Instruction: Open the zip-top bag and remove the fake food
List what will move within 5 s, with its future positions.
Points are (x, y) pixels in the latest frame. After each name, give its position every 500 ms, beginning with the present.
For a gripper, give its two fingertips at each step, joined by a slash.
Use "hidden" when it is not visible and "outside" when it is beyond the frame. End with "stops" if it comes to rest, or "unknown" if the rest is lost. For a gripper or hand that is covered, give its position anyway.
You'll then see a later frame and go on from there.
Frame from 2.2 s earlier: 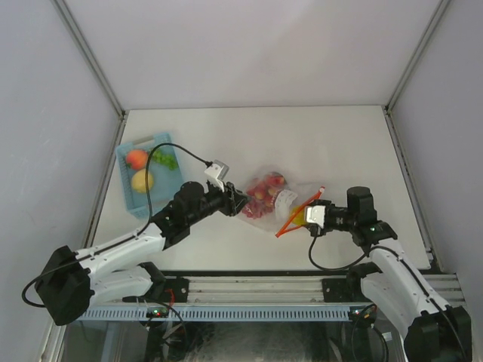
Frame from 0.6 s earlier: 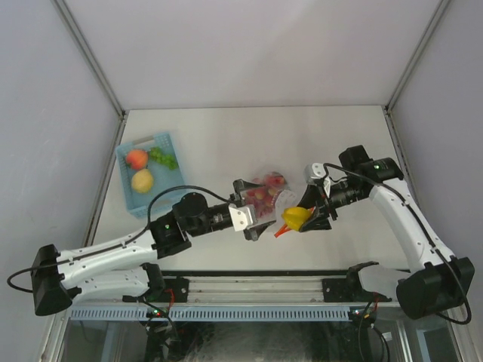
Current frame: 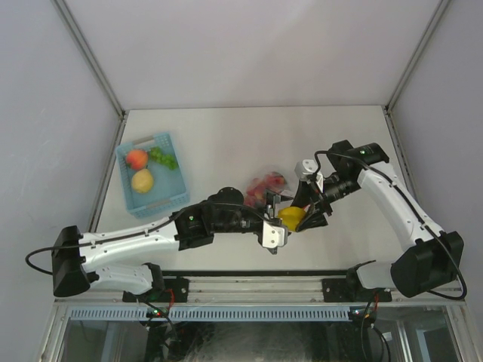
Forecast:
yellow fake starfruit: (292, 218) (291, 218) (291, 218) (289, 217) (284, 215) (248, 194) (197, 173) (169, 171) (162, 175) (164, 177) (169, 179)
robot's left gripper: (293, 200)/(291, 232) (297, 207)/(295, 231) (296, 210)/(294, 230) (295, 208)/(293, 228) (285, 205)/(286, 225) (251, 184)/(258, 201) (181, 169)/(196, 172) (157, 184)/(169, 177) (152, 183)/(163, 173) (158, 183)/(169, 173) (161, 183)/(175, 171)
robot's right gripper: (295, 228)/(288, 214) (293, 228)/(287, 214) (294, 230)/(288, 217) (296, 234)/(284, 210) (299, 224)/(291, 200) (303, 215)/(297, 190) (301, 207)/(300, 183) stops

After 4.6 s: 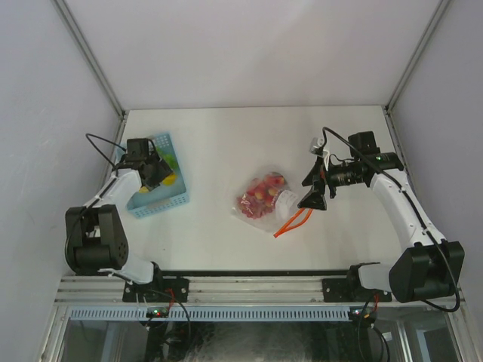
robot's left gripper: (160, 183)/(171, 173) (159, 184)/(177, 170) (143, 169)/(164, 155) (126, 169)/(151, 157) (146, 173)/(166, 163) (172, 171)/(187, 165) (207, 176)/(223, 174) (230, 166)/(246, 162) (260, 163)/(272, 161) (268, 180)/(273, 179) (271, 184)/(275, 183)
robot's right gripper: (298, 204)/(302, 184) (299, 205)/(303, 184) (303, 212)/(306, 186) (303, 214)/(306, 183) (303, 219)/(304, 189) (306, 224)/(306, 206) (300, 225)/(300, 222) (292, 217)/(292, 215) (292, 211)/(292, 209) (290, 199)/(290, 196) (291, 209)/(291, 201)

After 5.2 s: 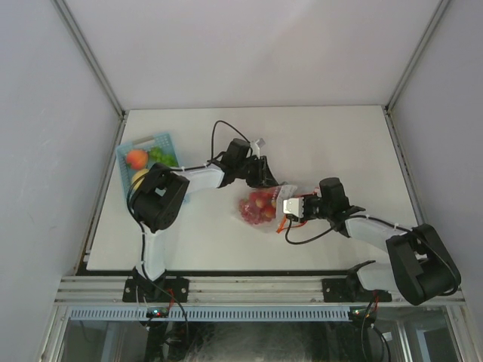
clear zip-top bag with orange zipper: (275, 206) (274, 206) (274, 206) (274, 206) (287, 201) (288, 201) (288, 201) (289, 201) (285, 192) (280, 185) (277, 180)
bunch of red fake lychees: (266, 202) (267, 204) (267, 204) (266, 203) (277, 202) (279, 200) (279, 200) (280, 198) (283, 192) (289, 190) (295, 189)
bunch of purple fake grapes: (251, 212) (252, 213) (254, 215) (255, 216) (269, 219) (272, 219) (272, 221) (272, 218) (264, 205) (257, 194) (250, 184)
robot's left gripper: (273, 187)/(278, 186) (275, 189)/(280, 188) (275, 189)/(280, 188) (275, 190)/(280, 189) (256, 170)/(269, 168) (243, 190)/(256, 198) (252, 209)/(262, 224) (260, 213)/(261, 213) (252, 200)/(252, 200) (236, 189)/(236, 189) (238, 175)/(238, 175)
robot's right gripper: (291, 209)/(291, 201) (290, 212)/(291, 200) (290, 212)/(292, 201) (290, 208)/(290, 207) (297, 202)/(297, 201) (298, 204)/(298, 203) (296, 205)/(296, 204) (294, 206)/(295, 205) (294, 203)/(295, 203) (298, 202)/(299, 201) (309, 202)/(310, 201)

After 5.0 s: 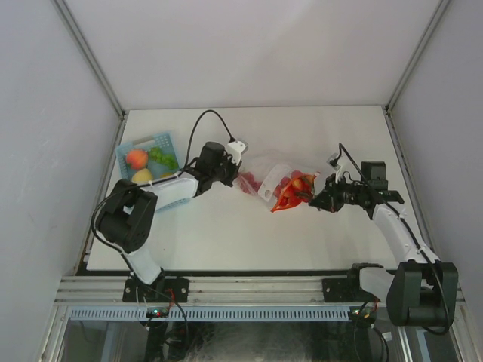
bunch of red fake lychees: (296, 189) (305, 189) (309, 191) (309, 182) (300, 168) (281, 149) (264, 138) (255, 137) (251, 138) (252, 141) (252, 142)
robot's left gripper: (238, 174)/(238, 174) (239, 171)/(239, 171) (236, 166)/(236, 166) (226, 154)/(241, 159) (215, 143)/(232, 146) (204, 153)/(215, 152) (230, 163)/(236, 156) (250, 158)/(257, 145) (262, 155)/(267, 142) (259, 156)/(265, 146) (259, 155)/(263, 148)
robot's right gripper: (310, 202)/(311, 201) (321, 204)/(321, 203) (325, 205)/(326, 204) (326, 196)/(327, 196) (321, 185)/(321, 184) (298, 167)/(299, 166) (280, 152)/(281, 152) (270, 153)/(271, 153) (266, 156)/(266, 155) (263, 162)/(263, 161) (264, 165)/(264, 164)

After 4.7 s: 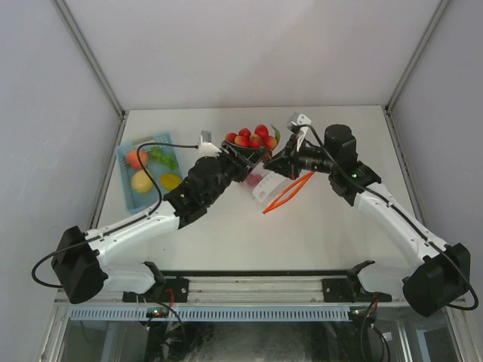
bunch of red fake lychees: (253, 143) (252, 141) (251, 136) (251, 135) (251, 136) (252, 135) (252, 134) (237, 136) (200, 137) (166, 144) (153, 150)
robot's left gripper: (259, 156)/(264, 149) (259, 154)/(263, 148) (259, 149)/(263, 143) (258, 145)/(262, 140) (259, 150)/(265, 146) (259, 150)/(266, 146) (261, 147)/(267, 144) (249, 145)/(254, 141) (213, 145)/(218, 140) (171, 151)/(175, 144) (158, 155)/(162, 147)
robot's right gripper: (263, 165)/(264, 164) (263, 164)/(264, 163) (263, 159)/(264, 158) (264, 157)/(264, 156) (264, 157)/(265, 156) (264, 158)/(265, 157) (264, 157)/(266, 154) (262, 162)/(269, 150) (272, 162)/(277, 148) (283, 169)/(289, 155) (287, 171)/(292, 158)

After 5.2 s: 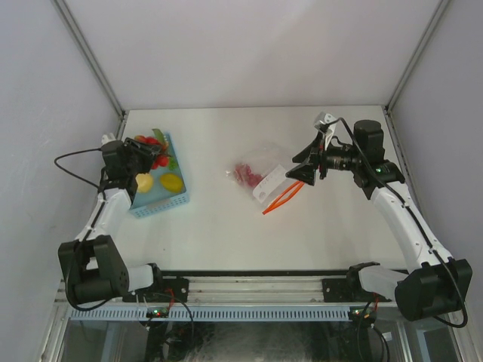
bunch of red fake lychees: (152, 150) (150, 152) (148, 153) (146, 156) (146, 161) (146, 166) stops
pale yellow fake pear: (142, 181) (141, 182) (138, 182) (138, 184) (139, 189) (140, 194) (140, 194) (140, 194) hidden (140, 194) (140, 194)
robot's left gripper: (156, 155)/(159, 147) (155, 156)/(158, 148) (152, 157)/(155, 148) (149, 157)/(153, 148) (146, 158)/(155, 142) (133, 153)/(147, 133) (121, 150)/(137, 131) (137, 147)/(151, 132) (180, 152)/(197, 144) (208, 161)/(228, 160) (216, 169)/(238, 169)
robot's right gripper: (287, 173)/(293, 159) (288, 173)/(294, 160) (287, 173)/(293, 160) (287, 173)/(293, 160) (287, 173)/(293, 160) (287, 173)/(293, 160) (289, 176)/(294, 161) (293, 187)/(296, 166) (295, 196)/(296, 174) (298, 206)/(298, 183) (298, 213)/(300, 195)

